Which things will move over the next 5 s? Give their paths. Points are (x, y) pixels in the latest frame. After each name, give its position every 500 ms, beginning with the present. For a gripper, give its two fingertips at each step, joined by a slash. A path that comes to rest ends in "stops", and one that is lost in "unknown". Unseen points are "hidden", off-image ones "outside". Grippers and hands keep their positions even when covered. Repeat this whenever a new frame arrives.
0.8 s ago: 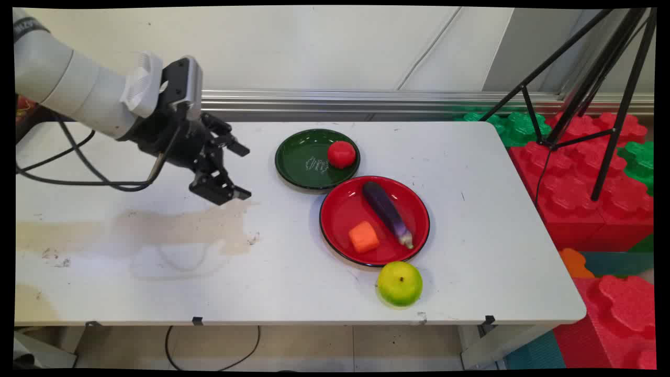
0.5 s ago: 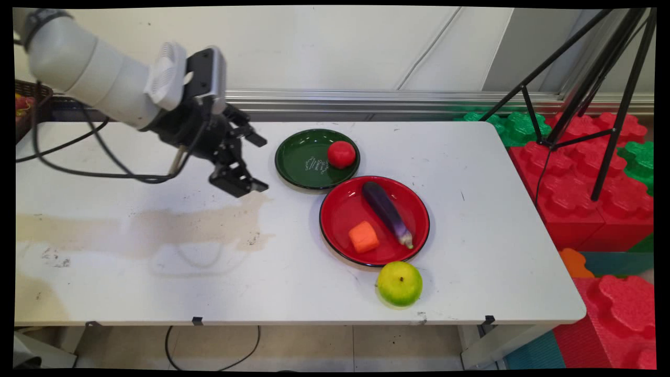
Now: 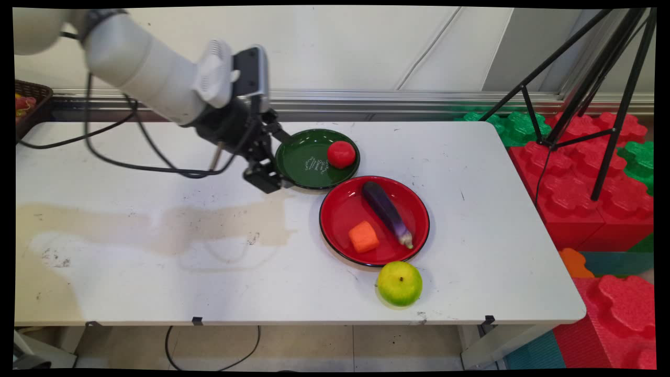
purple eggplant: (387, 213) (387, 213) (387, 213) (387, 213) (387, 213) (387, 213) (388, 212) (392, 210) (394, 203) (381, 183) (351, 175)
black two-finger gripper: (291, 184)/(291, 139) (323, 186)/(320, 143) (342, 196)/(342, 154) (357, 204)/(365, 164) (366, 210)/(382, 174) (372, 216)/(391, 184) (373, 218)/(392, 189) (377, 214)/(389, 194) (378, 205)/(385, 193) (365, 187)/(370, 174) (334, 179)/(339, 165)

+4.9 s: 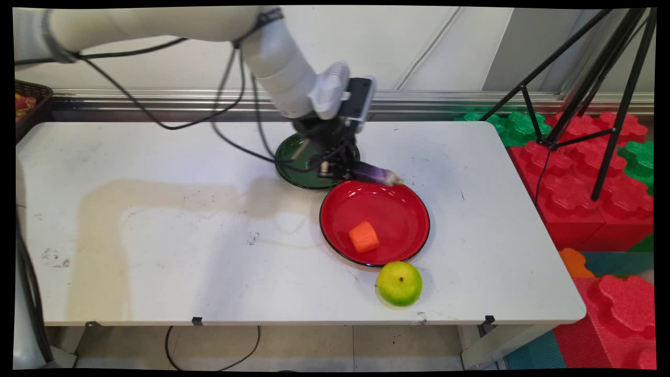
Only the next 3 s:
purple eggplant: (364, 172) (316, 184) (290, 199) (276, 216) (261, 233) (261, 244) (266, 253)
black two-finger gripper: (347, 176)/(352, 162) (298, 187)/(305, 173) (273, 201)/(281, 187) (260, 216)/(270, 203) (246, 231)/(258, 220) (243, 244)/(263, 230) (244, 258)/(274, 238)

